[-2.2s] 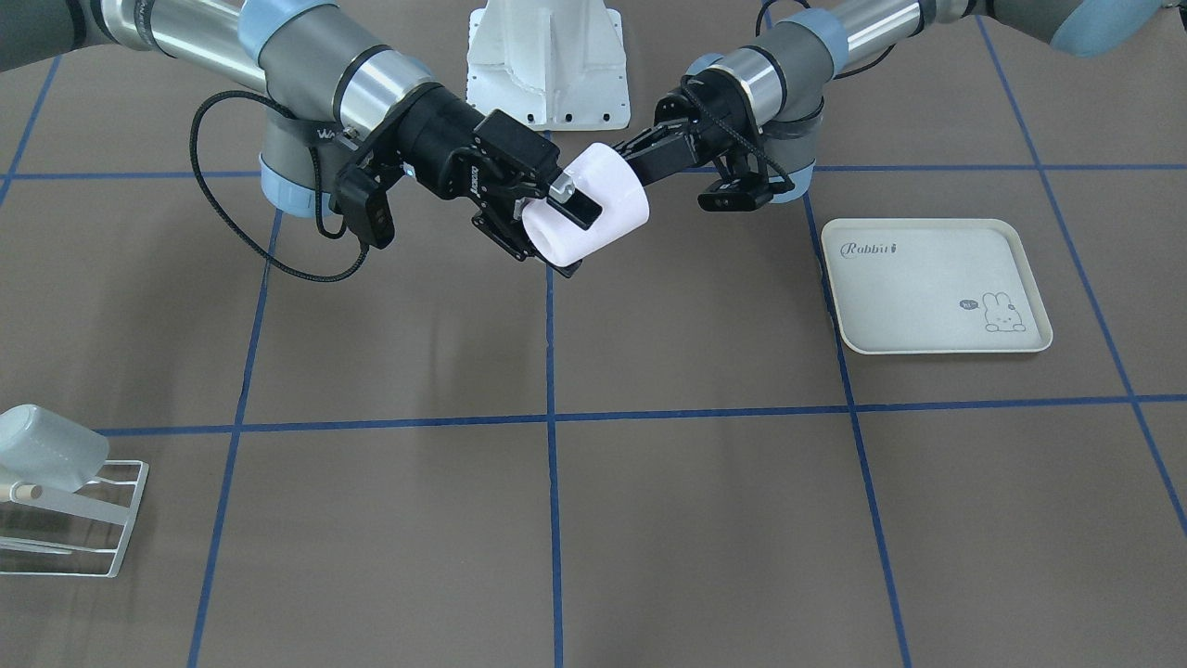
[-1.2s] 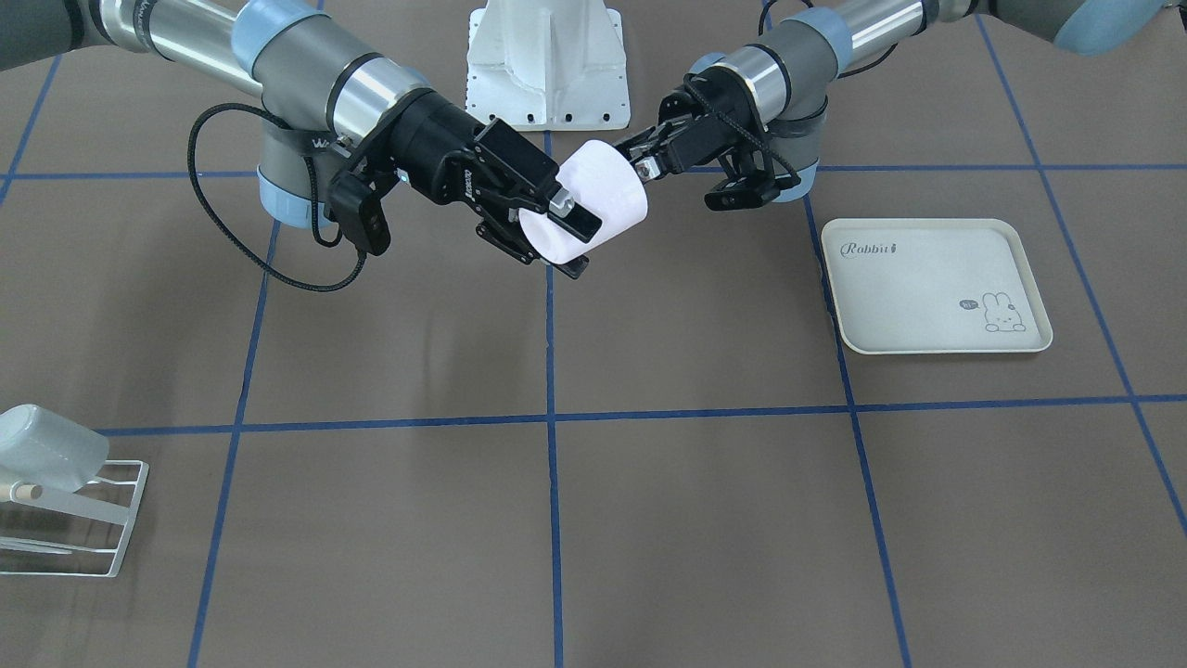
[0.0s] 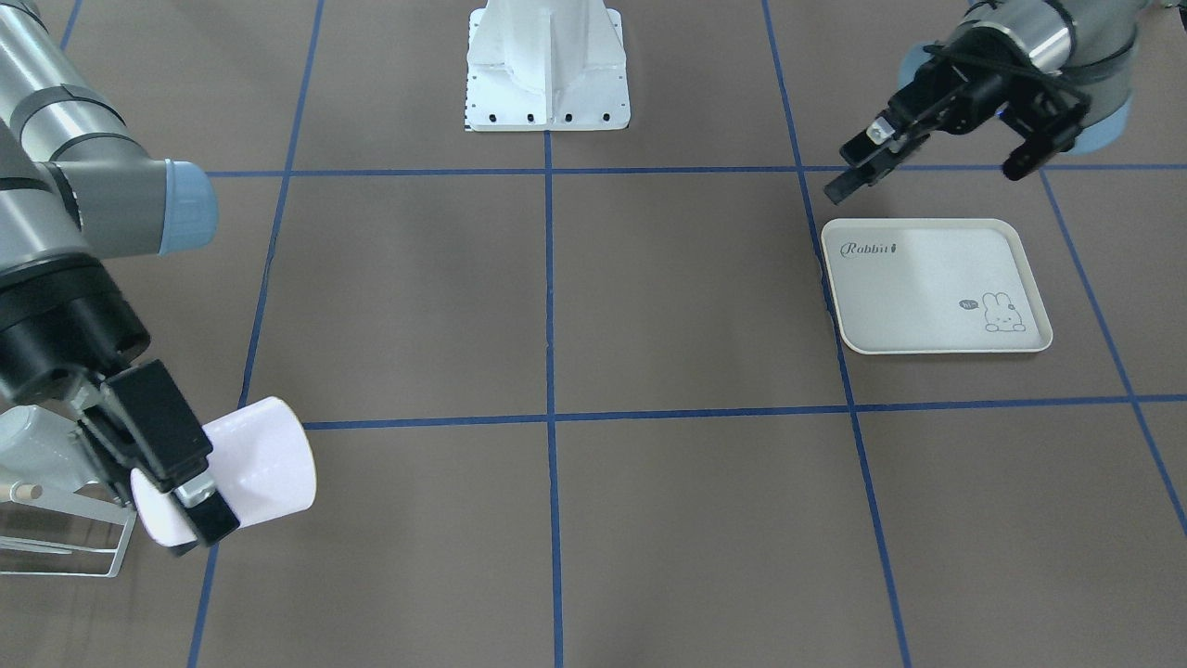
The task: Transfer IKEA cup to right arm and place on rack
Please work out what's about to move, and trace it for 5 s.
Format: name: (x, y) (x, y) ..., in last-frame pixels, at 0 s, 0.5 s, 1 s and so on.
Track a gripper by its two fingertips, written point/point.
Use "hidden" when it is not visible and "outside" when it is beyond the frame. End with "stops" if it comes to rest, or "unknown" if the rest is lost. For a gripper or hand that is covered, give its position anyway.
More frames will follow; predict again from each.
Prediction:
pale pink cup: (228, 473) (57, 573) (2, 584) hidden hidden hidden hidden hidden hidden (2, 529) (8, 532)
robot's left gripper: (831, 198)/(846, 163) (997, 238)/(978, 209) (1110, 261)/(1051, 244) (1178, 251)/(1097, 233) outside/(1107, 230) stops
robot's right gripper: (220, 540)/(191, 550) (28, 653)/outside outside outside outside outside outside outside outside outside outside

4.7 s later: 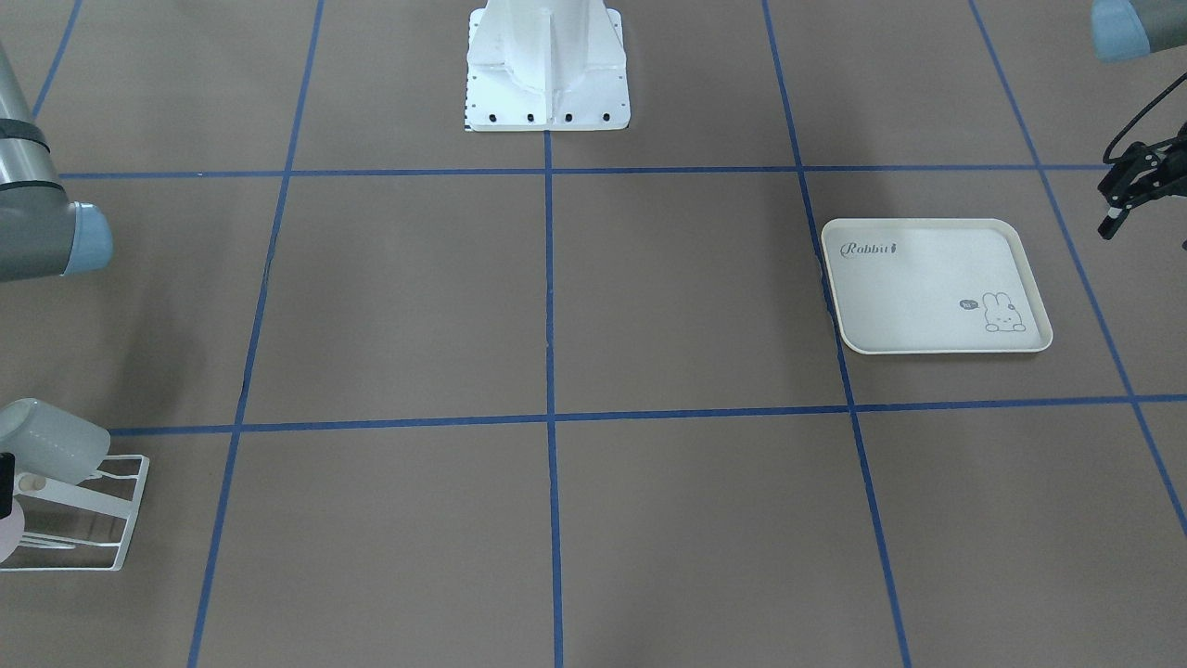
pale pink cup: (2, 529) (12, 535) (23, 541) stops
robot's left gripper: (1185, 251)/(1107, 236) (1185, 252)/(1107, 237) outside/(1110, 239) outside/(1125, 235) outside/(1161, 224) outside/(1182, 210) outside/(1170, 202) outside/(1162, 201) outside/(1172, 207) outside outside

